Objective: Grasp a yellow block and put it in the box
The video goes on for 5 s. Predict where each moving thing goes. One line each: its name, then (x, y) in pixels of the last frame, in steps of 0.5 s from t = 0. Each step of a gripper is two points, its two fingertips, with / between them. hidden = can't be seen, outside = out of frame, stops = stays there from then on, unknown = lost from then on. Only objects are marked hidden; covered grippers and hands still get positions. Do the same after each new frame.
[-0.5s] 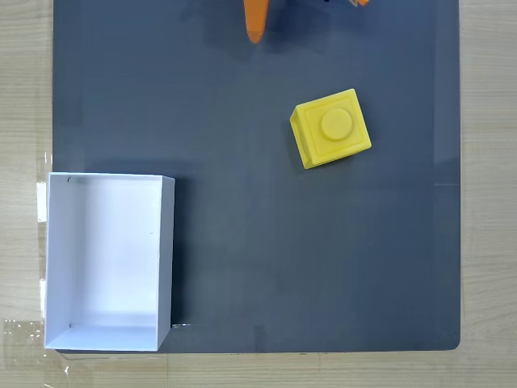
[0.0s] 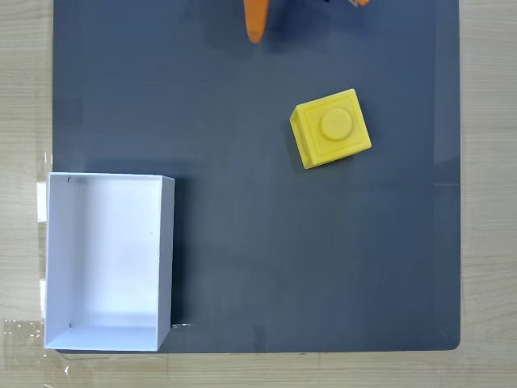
yellow block: (330, 129) (330, 129) (330, 129) (330, 129) (330, 129) (330, 129) (330, 129) (330, 129) (330, 129) (330, 131) (297, 204)
gripper: (258, 41)/(258, 42) (258, 41)/(258, 42) (258, 41)/(258, 42) (258, 41)/(258, 42) (258, 41)/(258, 42) (258, 40)/(258, 41) (286, 55)/(287, 57) (303, 82)/(340, 129) (315, 99)/(369, 159) (315, 110)/(355, 155) (318, 161)/(348, 195)

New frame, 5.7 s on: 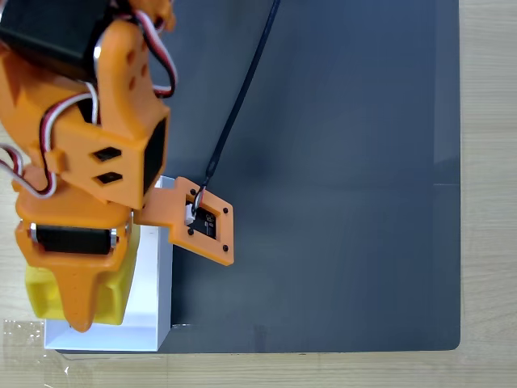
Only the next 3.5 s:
yellow block: (83, 271) (98, 253) (100, 261) (101, 265) stops
gripper: (107, 261)/(105, 309) (131, 239)/(131, 280) (126, 239)/(126, 324) (142, 223)/(138, 318) (266, 3)/(267, 5) (272, 48)/(273, 50) stops

